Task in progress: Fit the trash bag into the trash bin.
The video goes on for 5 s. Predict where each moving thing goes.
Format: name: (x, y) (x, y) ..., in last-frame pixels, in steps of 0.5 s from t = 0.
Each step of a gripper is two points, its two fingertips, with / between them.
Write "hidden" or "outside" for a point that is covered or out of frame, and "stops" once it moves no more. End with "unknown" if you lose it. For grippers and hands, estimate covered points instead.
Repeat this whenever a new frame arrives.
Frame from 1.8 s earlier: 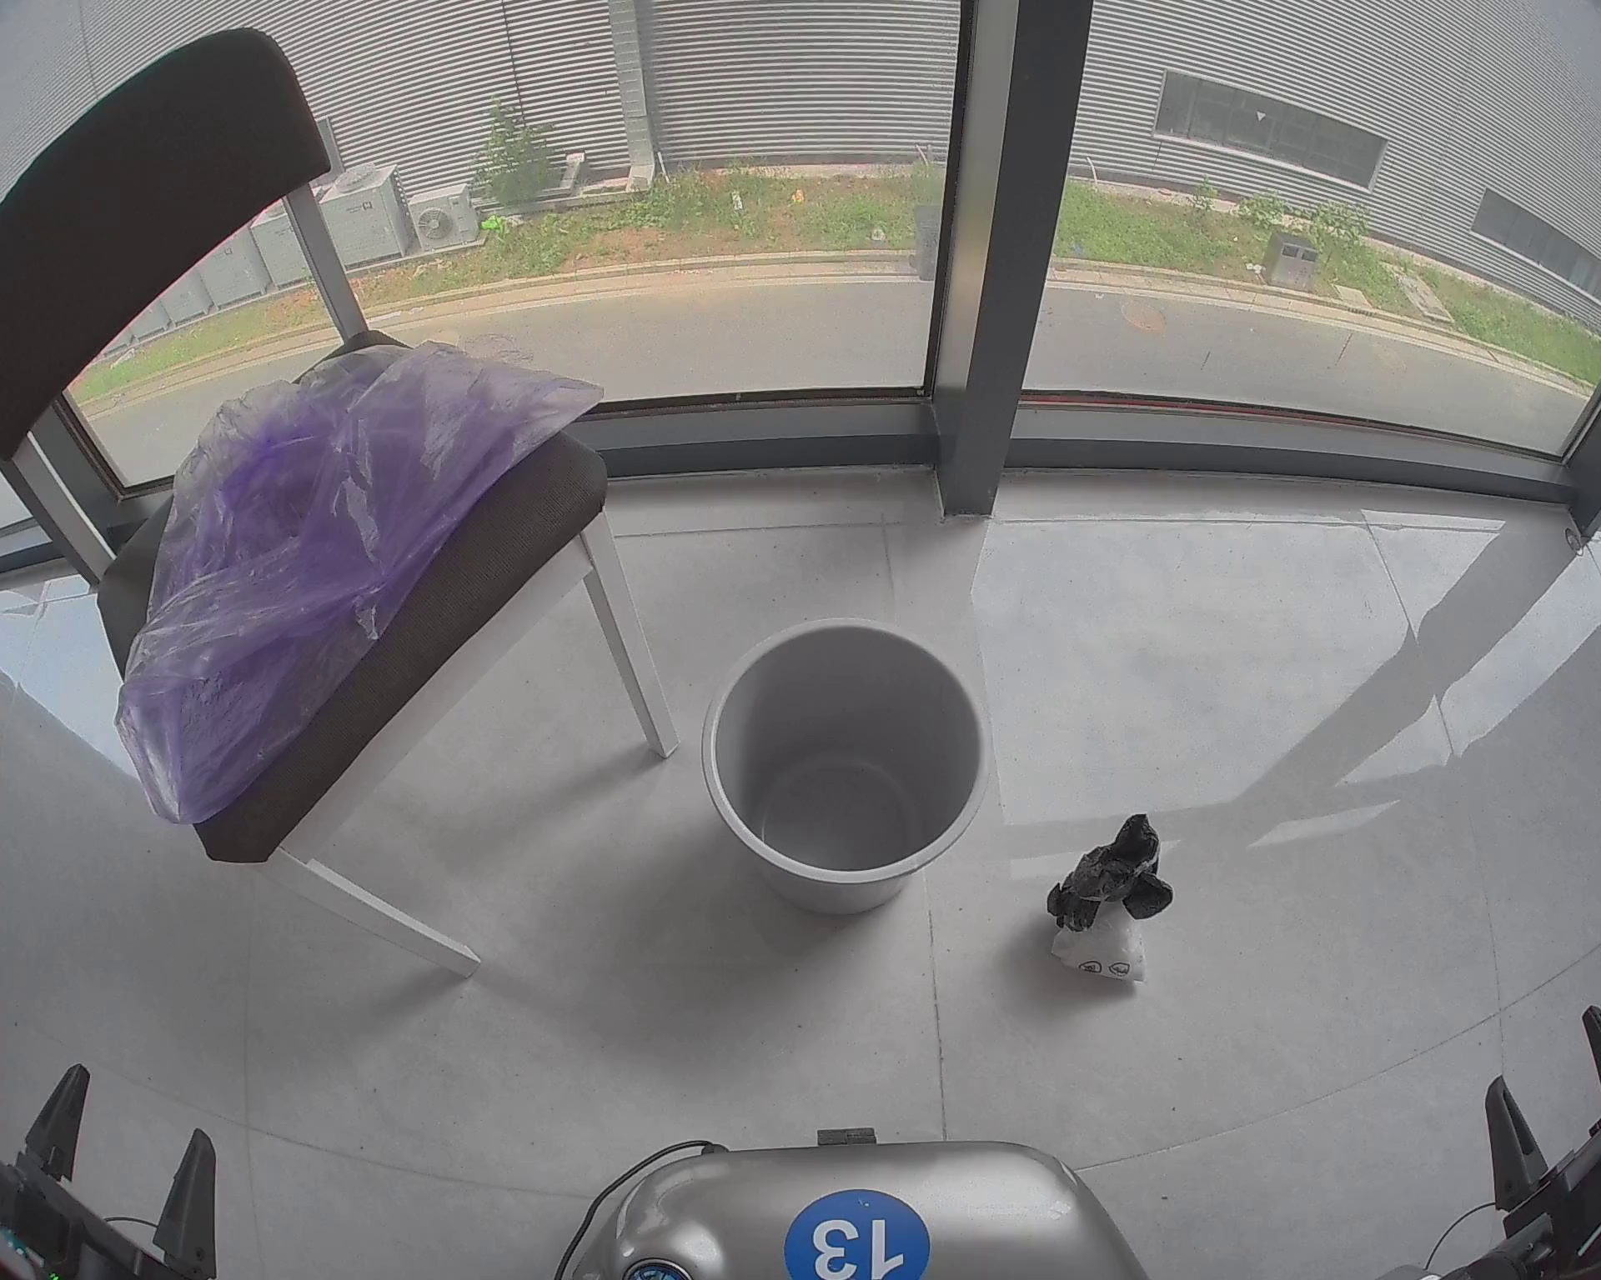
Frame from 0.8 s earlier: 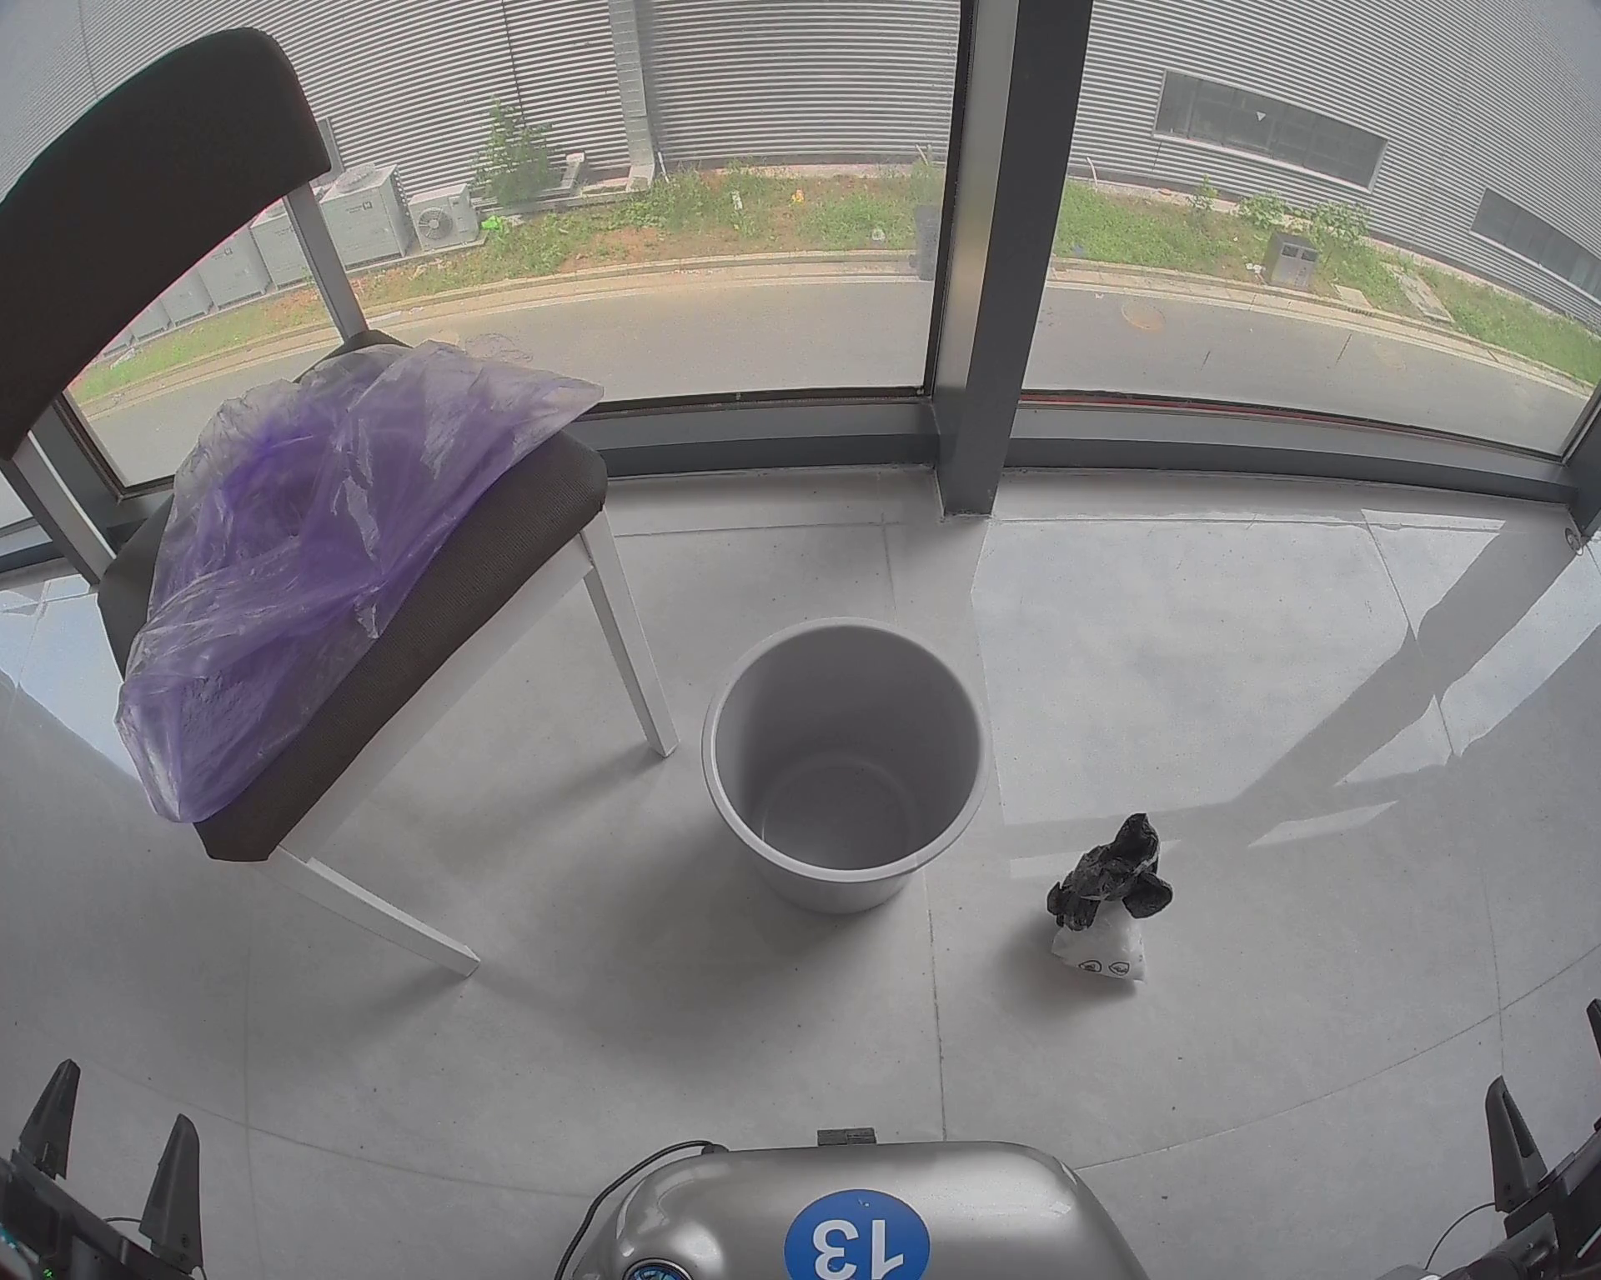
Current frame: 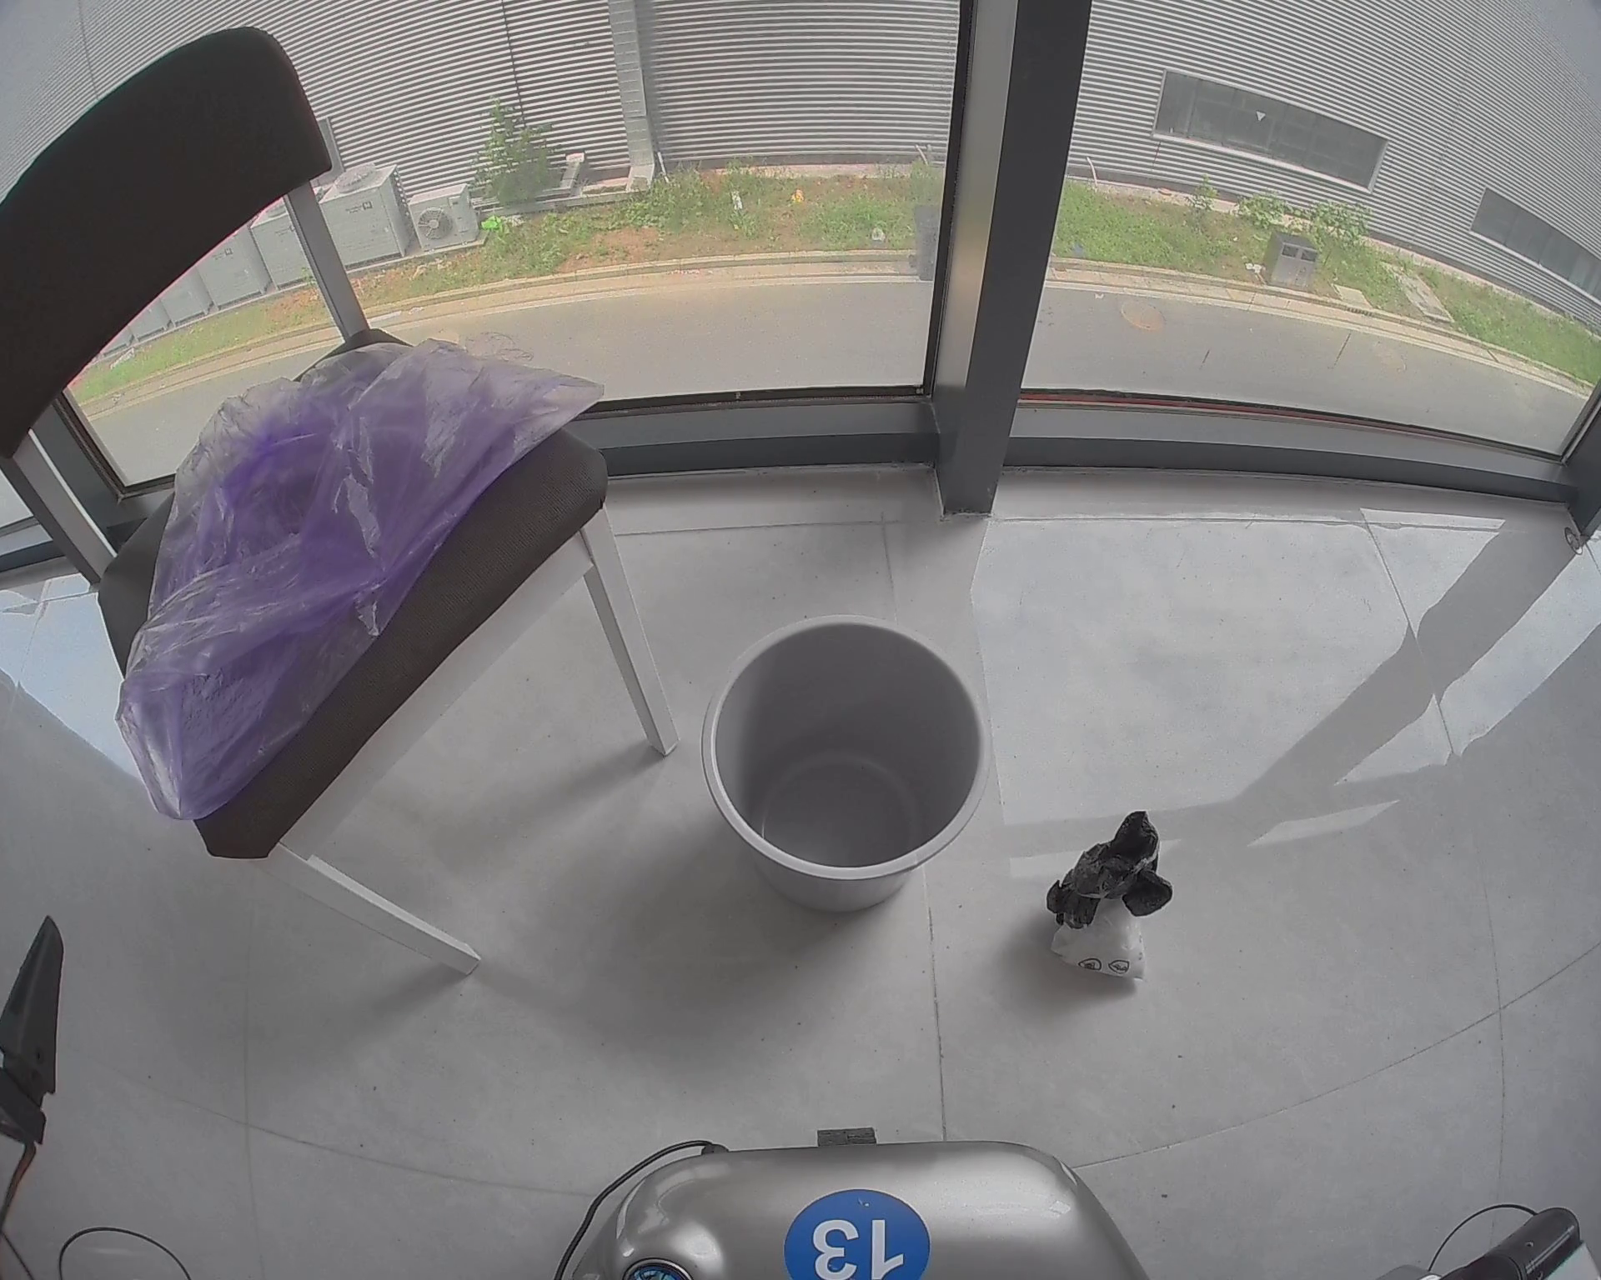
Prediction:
purple translucent trash bag: (313, 537) (313, 537) (313, 537) (313, 537) (313, 537) (313, 535) (313, 531) (327, 508) (310, 463) (285, 412) (274, 376)
robot's left gripper: outside/(58, 946) outside/(121, 806) (56, 767)/(158, 775) (81, 751)/(180, 749) (93, 747)/(191, 744) (136, 739)/(143, 739) (133, 715)/(138, 713) (133, 588)/(138, 587) (120, 463)/(125, 463) (64, 324)/(68, 324) (42, 184)/(46, 184)
robot's right gripper: outside outside (1576, 587)/outside (1561, 575)/outside (1550, 584)/outside (1541, 596)/outside (1533, 662)/outside (1560, 678)/outside (1527, 639)/outside (1432, 606)/(1518, 595) (1279, 605)/(1379, 592)

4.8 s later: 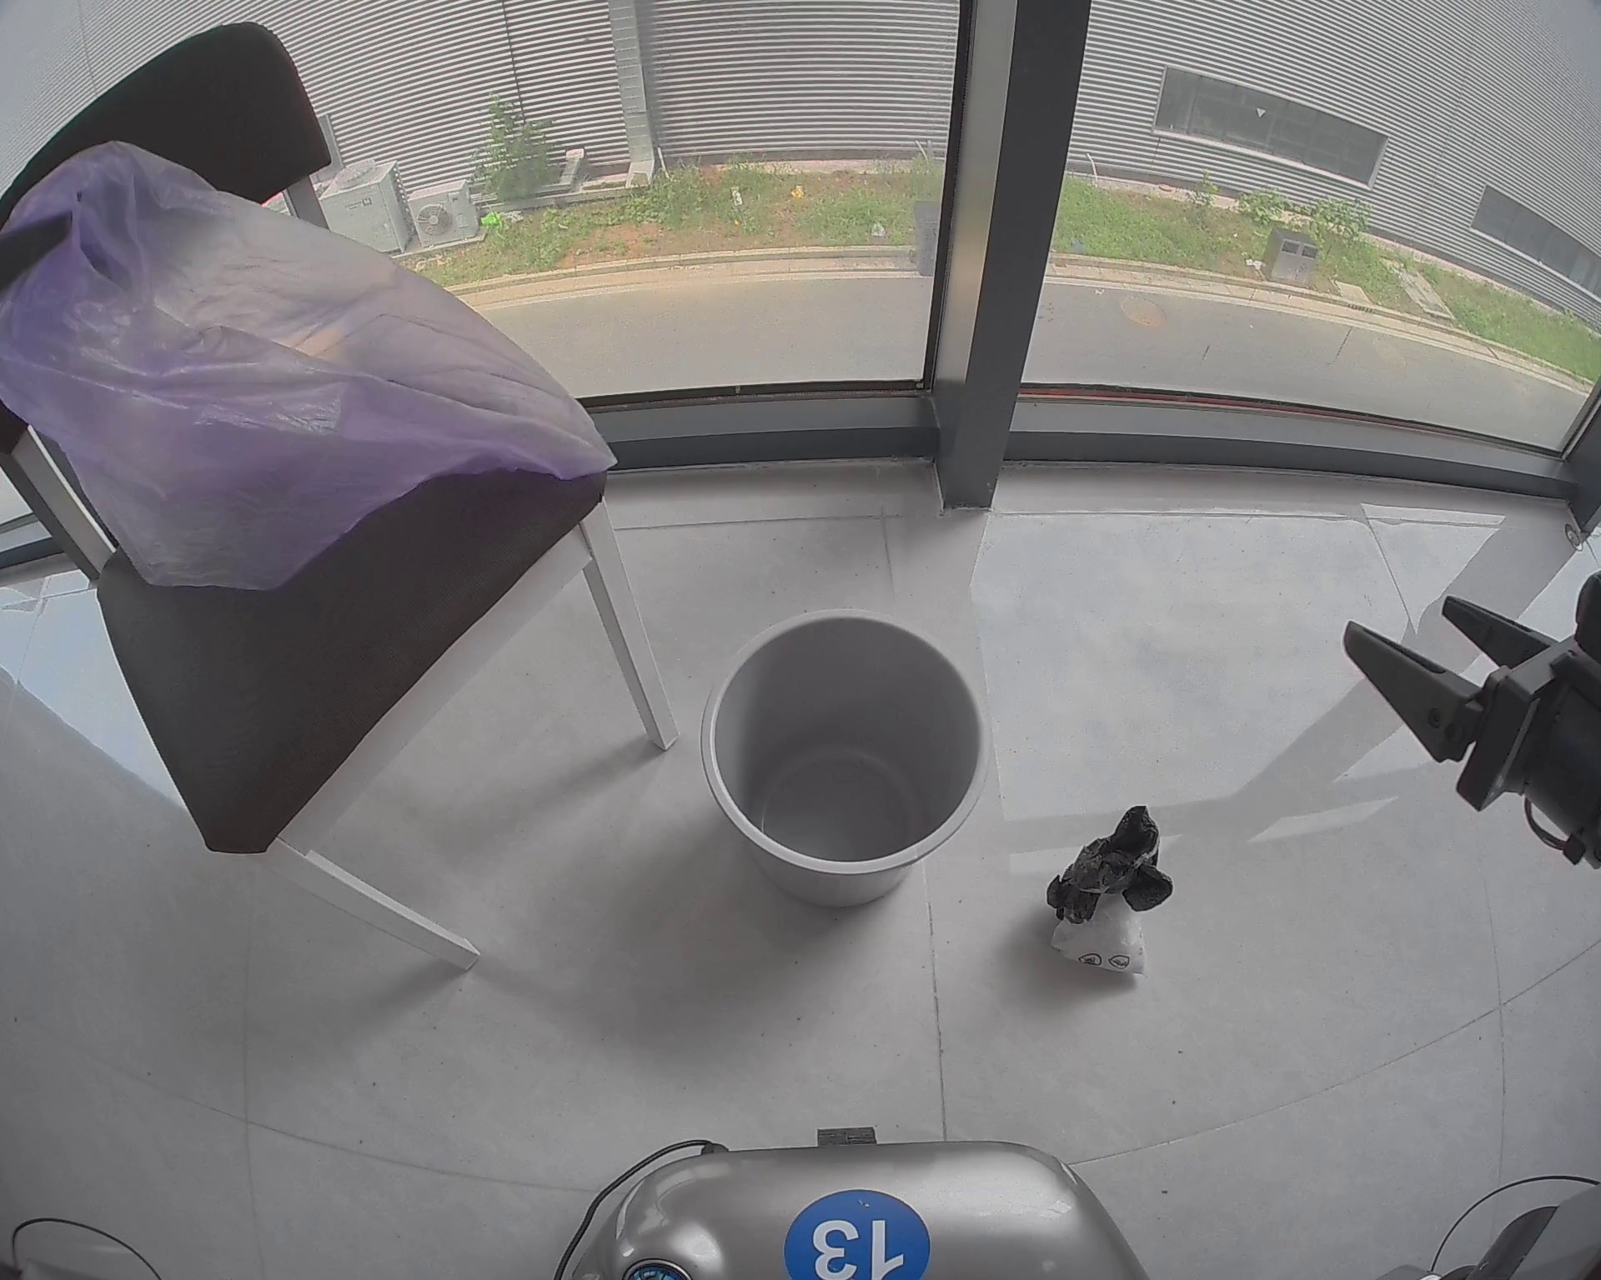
purple translucent trash bag: (270, 382) (279, 367) (295, 361) (334, 397) (343, 455) (326, 461) (311, 469) (300, 480) (292, 485) (304, 528) (322, 581)
robot's left gripper: (39, 231)/(44, 231) (60, 134)/(65, 132) (60, 70)/(64, 68) (44, 56)/(47, 54) (34, 51)/(36, 49) (29, 67)/(29, 67) (15, 93)/(16, 93) (14, 95)/(15, 95) (13, 71)/(14, 71) (39, 68)/(38, 66) (42, 159)/(41, 158)
robot's right gripper: (1330, 628)/(1426, 603) (1214, 615)/(1320, 604) (1085, 636)/(1206, 613) (1005, 624)/(1136, 602) (879, 629)/(1025, 606) (711, 759)/(880, 709) (721, 630)/(901, 601) (634, 453)/(838, 460) (588, 536)/(803, 520) (772, 537)/(939, 534) (837, 548)/(983, 547)

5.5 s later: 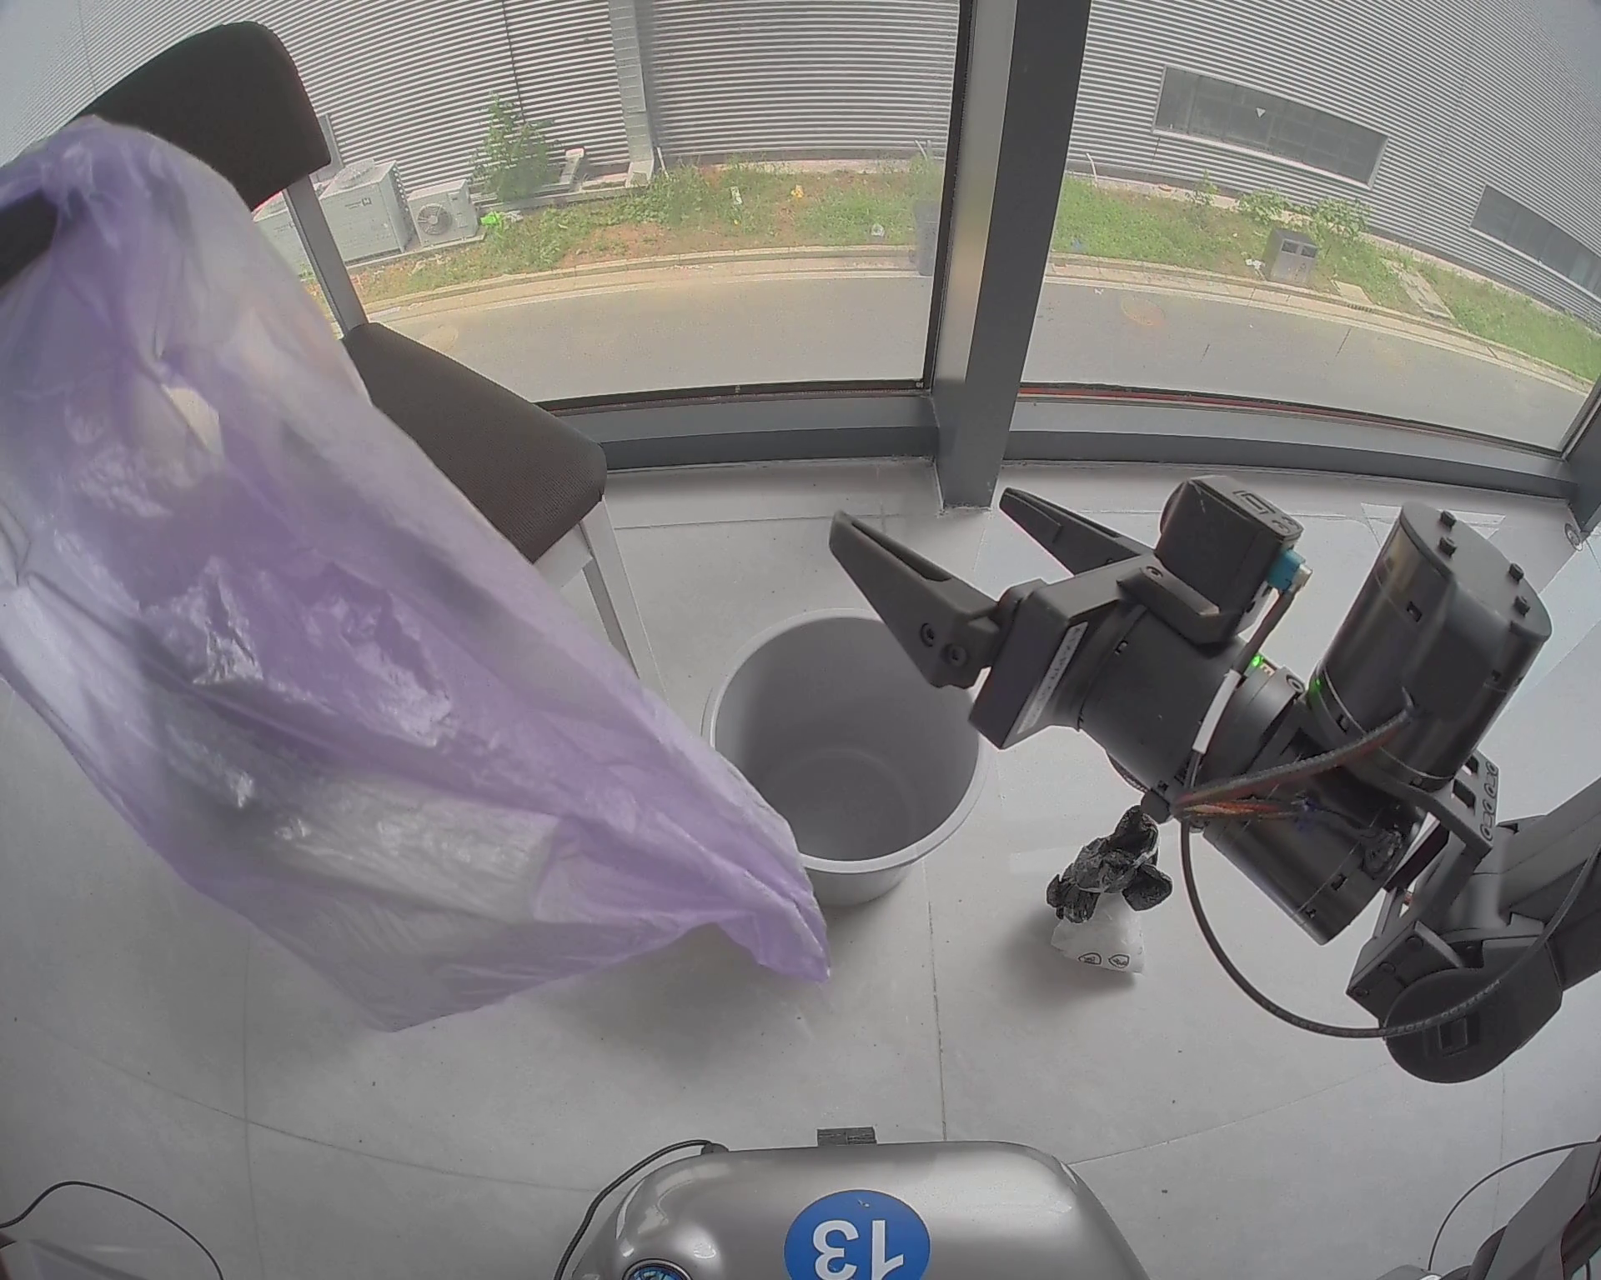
purple translucent trash bag: (340, 635) (323, 637) (326, 625) (319, 586) (314, 548) (310, 525) (295, 478) (276, 445) (279, 448) (302, 479) (324, 511)
robot's left gripper: (64, 234)/(63, 236) (74, 266)/(74, 270) (90, 267)/(90, 271) (132, 231)/(134, 235) (133, 180)/(135, 182) (124, 170)/(126, 171) (115, 112)/(117, 112) (102, 137)/(102, 138) (90, 117)/(90, 118) (88, 115)/(88, 115) (107, 184)/(108, 186)
robot's right gripper: (827, 523)/(994, 501) (787, 508)/(973, 485) (569, 452)/(828, 424) (386, 577)/(712, 490) (483, 631)/(746, 549) (528, 681)/(743, 617) (569, 722)/(747, 673) (539, 693)/(710, 655) (542, 687)/(699, 656) (584, 724)/(724, 697) (602, 756)/(753, 716)

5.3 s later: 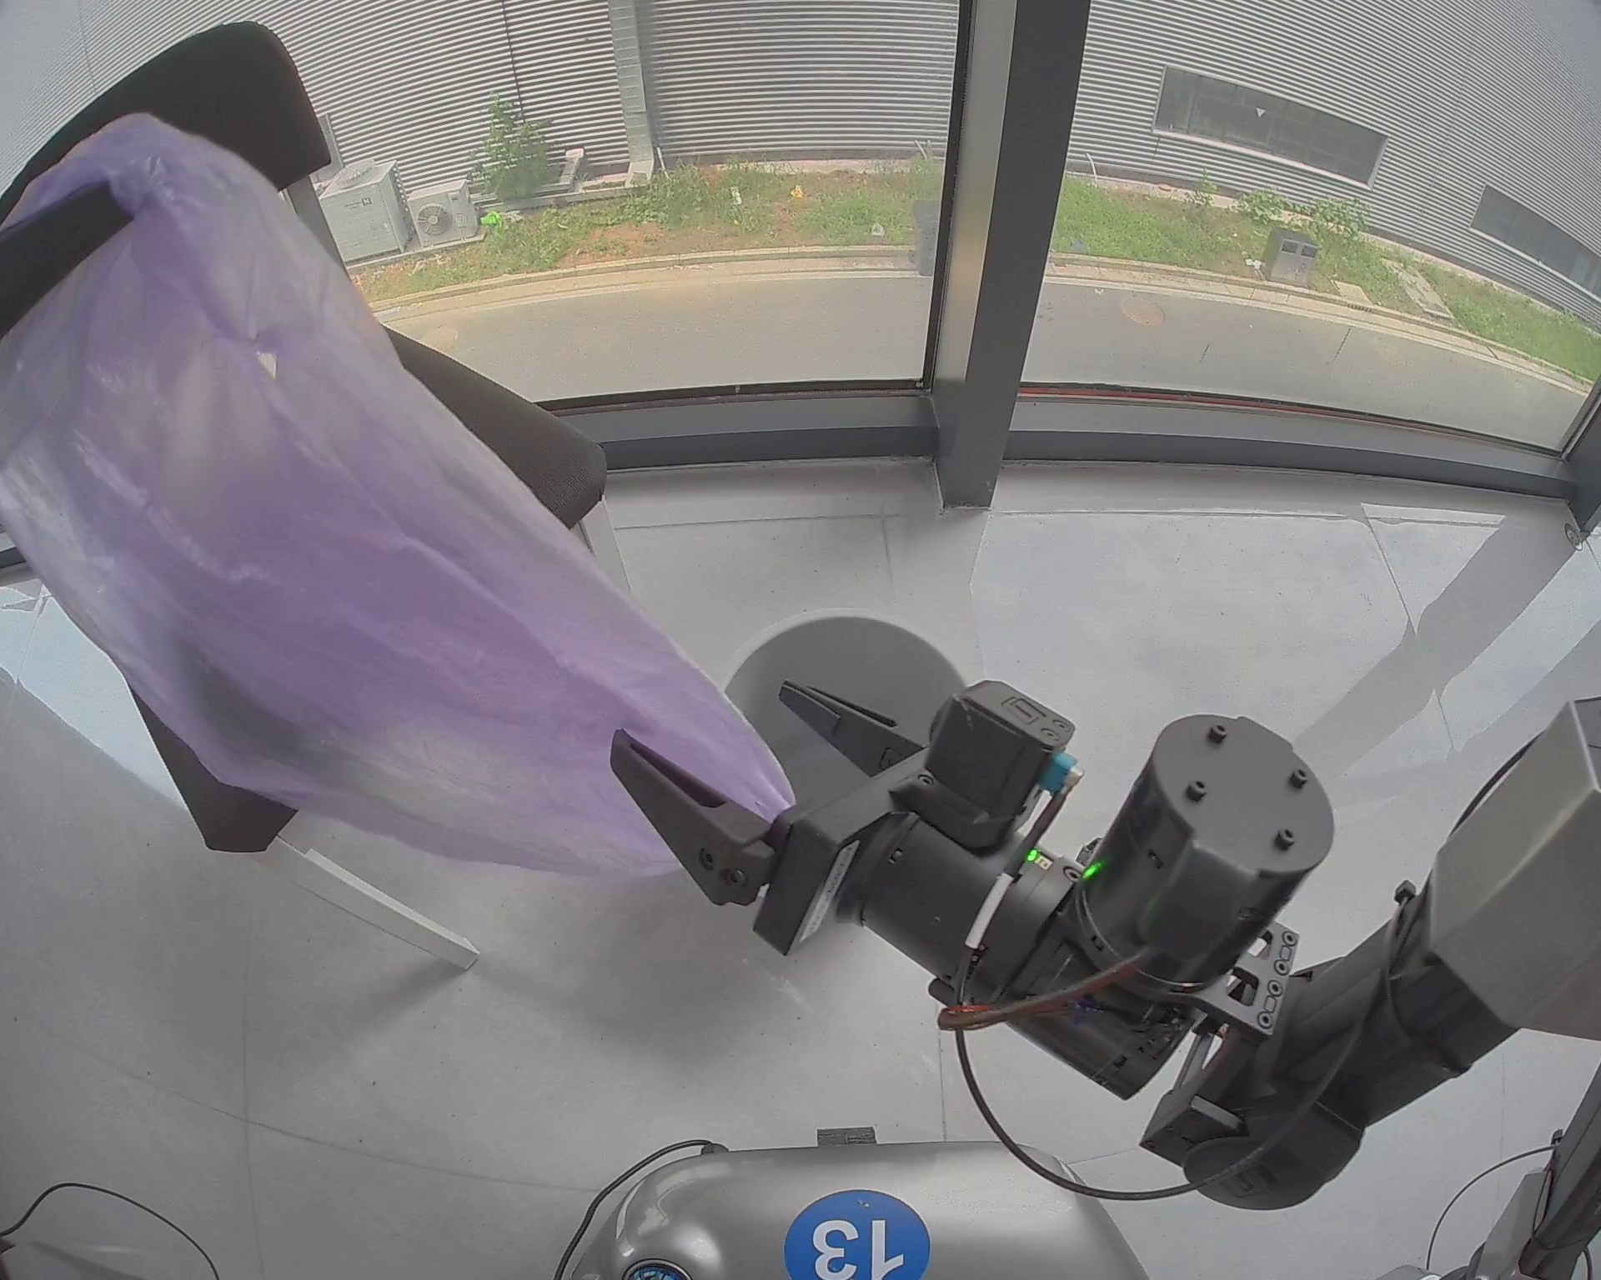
purple translucent trash bag: (338, 530) (358, 564) (368, 562) (359, 527) (343, 526) (328, 525) (317, 545) (313, 557) (305, 560) stops
robot's left gripper: (127, 214)/(130, 217) (166, 228)/(170, 231) (187, 208)/(191, 211) (180, 185)/(184, 188) (166, 214)/(169, 218) (154, 191)/(157, 194) (147, 143)/(150, 144) (137, 128)/(140, 129) (123, 119)/(125, 119) (116, 139)/(118, 141) (126, 129)/(128, 130)
robot's right gripper: (610, 748)/(775, 698) (583, 705)/(765, 653) (572, 642)/(760, 601) (560, 604)/(729, 578) (607, 598)/(757, 583) (581, 678)/(725, 654) (556, 781)/(689, 746) (565, 850)/(691, 810) (572, 894)/(692, 852) (580, 911)/(696, 869) (570, 900)/(685, 860)

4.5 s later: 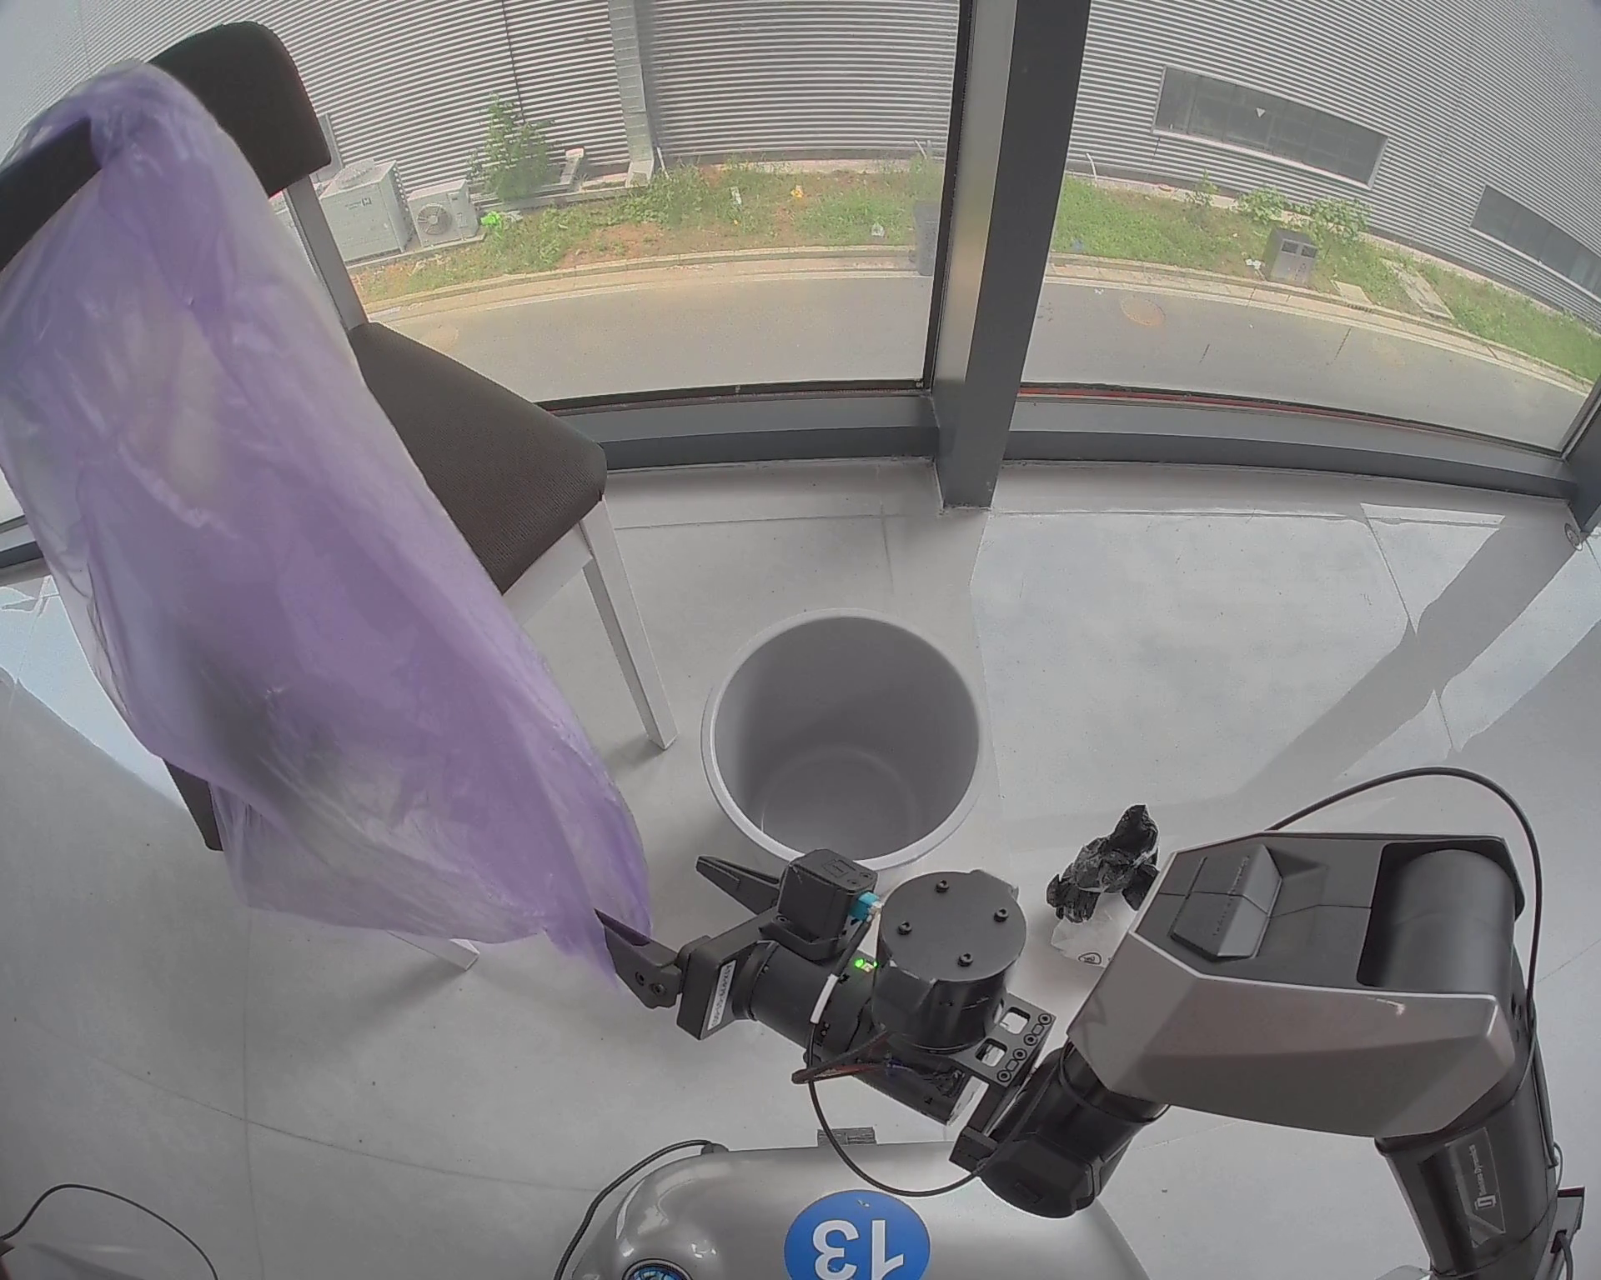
purple translucent trash bag: (295, 557) (297, 557) (314, 557) (398, 600) (549, 705) (700, 810) (745, 808) (816, 762) (852, 737) (884, 720) (902, 735)
robot's left gripper: (116, 139)/(118, 141) (126, 129)/(128, 130) (141, 166)/(144, 169) (184, 292)/(188, 297) (289, 523)/(295, 532) (356, 708)/(363, 717) (456, 724)/(464, 731) (568, 768)/(576, 774) (721, 712)/(729, 717) (823, 711)/(831, 713) (858, 723)/(865, 724)
robot's right gripper: (580, 911)/(696, 869) (570, 900)/(685, 860) (611, 882)/(644, 871) (713, 904)/(718, 902) (954, 896)/(959, 894) (1074, 953)/(1080, 950) (1087, 849)/(1093, 846) (1099, 753)/(1105, 750) (1081, 710)/(1087, 707) (1008, 691)/(1014, 688) (1020, 703)/(1025, 701)

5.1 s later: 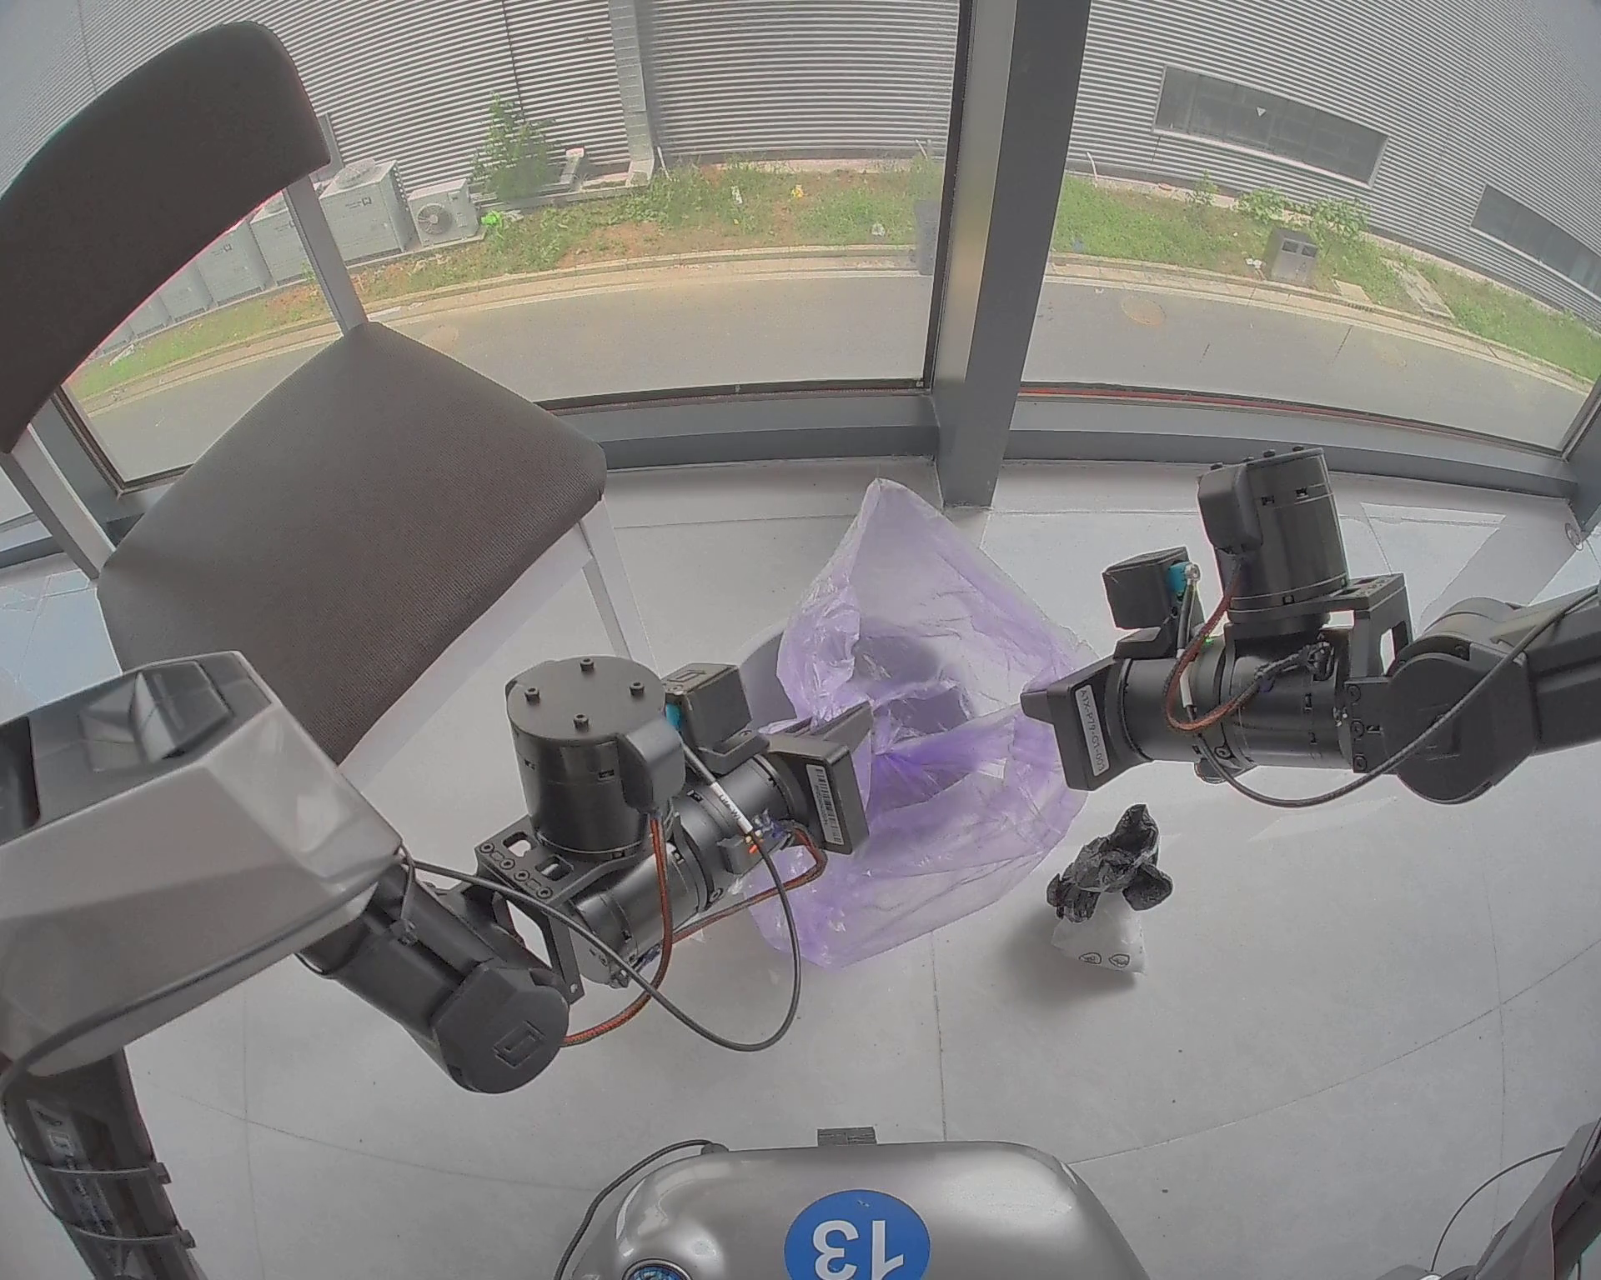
purple translucent trash bag: (906, 738) (876, 750) (866, 695) (856, 677) (855, 725) (853, 762) (848, 745) (831, 707) (837, 737) (837, 755) (836, 769)
robot's left gripper: (849, 732)/(856, 733) (780, 736)/(785, 736) (722, 669)/(727, 668) (700, 654)/(705, 653) (700, 728)/(706, 728) (707, 741)/(713, 741) (683, 701)/(688, 701) (652, 677)/(657, 676) (666, 720)/(671, 720) (664, 754)/(669, 755) (666, 779)/(672, 781)
robot's right gripper: (1019, 703)/(1024, 701) (1018, 673)/(1024, 671) (1043, 607)/(1048, 606) (1040, 660)/(1045, 659) (1064, 784)/(1070, 782) (1051, 833)/(1057, 831) (1002, 746)/(1008, 745) (986, 700)/(991, 699) (1060, 765)/(1066, 764) (1066, 818)/(1072, 816) (1049, 822)/(1055, 820)

